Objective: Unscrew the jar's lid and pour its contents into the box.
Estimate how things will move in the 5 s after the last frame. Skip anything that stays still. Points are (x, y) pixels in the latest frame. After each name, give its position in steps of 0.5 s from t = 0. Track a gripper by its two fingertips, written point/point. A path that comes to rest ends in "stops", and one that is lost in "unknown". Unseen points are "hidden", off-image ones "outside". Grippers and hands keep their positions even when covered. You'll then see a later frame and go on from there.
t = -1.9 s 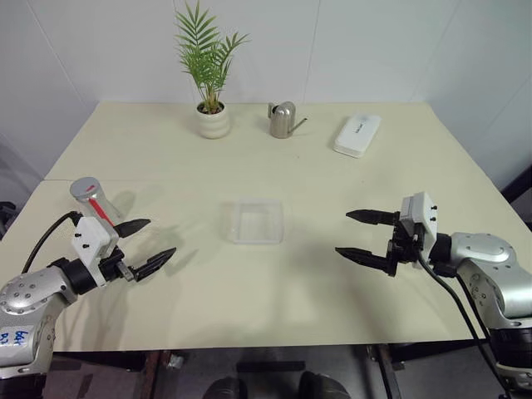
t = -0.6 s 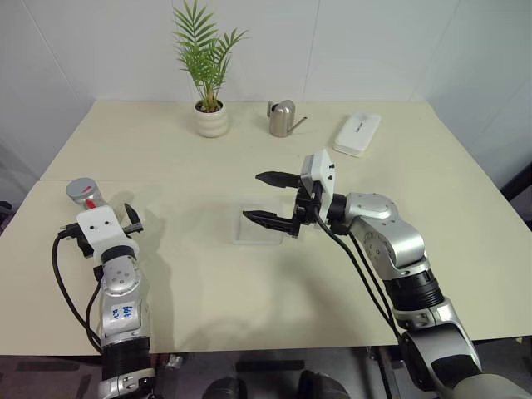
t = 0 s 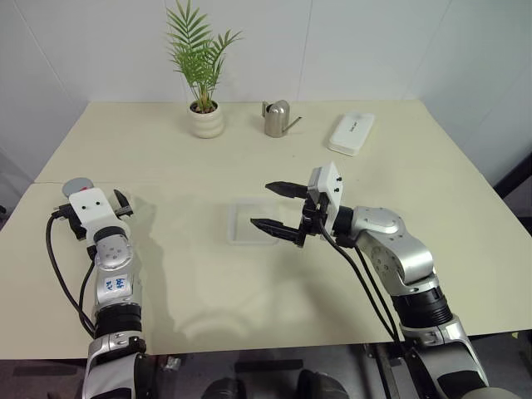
silver jar with red stripe: (91, 207) (91, 207) (95, 205) (141, 185) (220, 193) (248, 212) (251, 214) (256, 232) (255, 234) (242, 224) (245, 223)
gray lid with red arrow: (78, 188) (78, 188) (83, 186) (133, 167) (216, 172) (246, 190) (249, 193) (256, 211) (254, 212) (241, 203) (244, 202)
left gripper: (71, 200)/(114, 190) (67, 199)/(109, 188) (76, 197)/(107, 189) (133, 178)/(157, 180) (225, 182)/(242, 197) (254, 200)/(268, 218) (257, 204)/(271, 222) (268, 219)/(277, 247) (268, 220)/(276, 247) (254, 210)/(264, 235) (256, 210)/(267, 234)
right gripper: (265, 186)/(250, 219) (271, 187)/(254, 218) (276, 184)/(257, 215) (308, 179)/(288, 210) (295, 166)/(278, 201) (256, 169)/(239, 203) (245, 178)/(231, 204) (242, 198)/(245, 230) (243, 193)/(250, 230) (255, 171)/(252, 215) (246, 173)/(242, 215)

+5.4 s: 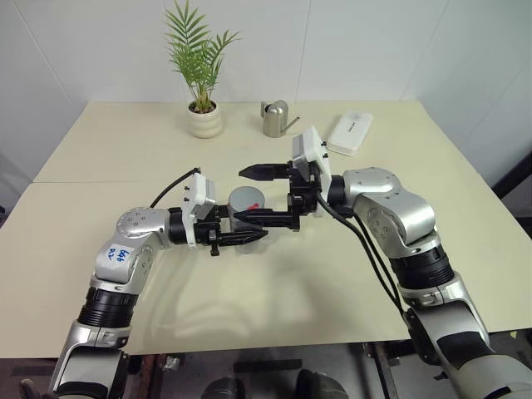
silver jar with red stripe: (248, 223) (242, 222) (245, 221) (246, 219) (245, 219) (245, 221) (244, 222) (244, 222) (244, 223) (234, 211) (225, 199)
gray lid with red arrow: (246, 201) (241, 201) (243, 199) (245, 197) (244, 197) (243, 199) (243, 201) (251, 182) (281, 155) (322, 199) (363, 244)
left gripper: (258, 209)/(269, 233) (253, 208)/(263, 232) (255, 206)/(266, 230) (256, 205)/(268, 229) (255, 204)/(267, 228) (254, 207)/(266, 230) (254, 209)/(266, 231) (254, 209)/(266, 232) (254, 210)/(265, 234) (244, 200)/(257, 221) (235, 190)/(249, 208)
right gripper: (239, 174)/(234, 215) (281, 167)/(276, 204) (238, 171)/(229, 210) (232, 170)/(221, 209) (254, 178)/(246, 215) (242, 177)/(238, 215) (230, 181)/(226, 220) (239, 166)/(234, 195) (268, 141)/(263, 163) (319, 172)/(307, 194) (370, 204)/(350, 225)

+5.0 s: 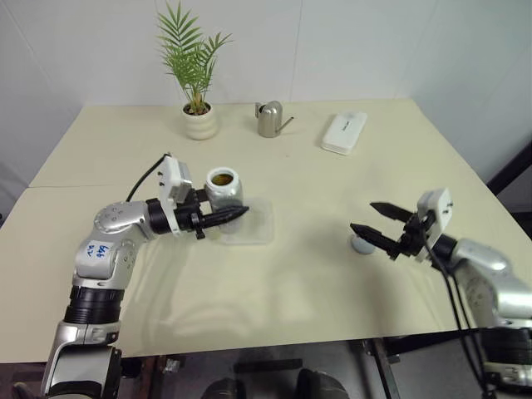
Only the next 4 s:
silver jar with red stripe: (225, 199) (223, 172) (239, 170) (242, 169) (191, 167) (131, 188) (110, 208) (105, 214) (102, 216)
gray lid with red arrow: (363, 244) (371, 246) (375, 247) (374, 246) (372, 246) (371, 246) (369, 245) (366, 245) (364, 245)
small brown capsule: hidden hidden (263, 209) (266, 223) (268, 232) stops
left gripper: (235, 190)/(249, 208) (231, 157)/(233, 177) (245, 160)/(252, 167) (247, 165)/(260, 162) (187, 162)/(207, 161) (121, 185)/(147, 182) (100, 209)/(131, 205) (76, 232)/(117, 234) (133, 216)/(163, 243)
right gripper: (370, 204)/(350, 225) (339, 192)/(326, 224) (326, 193)/(313, 224) (326, 193)/(312, 223) (330, 198)/(316, 228) (330, 199)/(317, 229) (323, 195)/(310, 225) (319, 198)/(308, 228) (327, 197)/(316, 229)

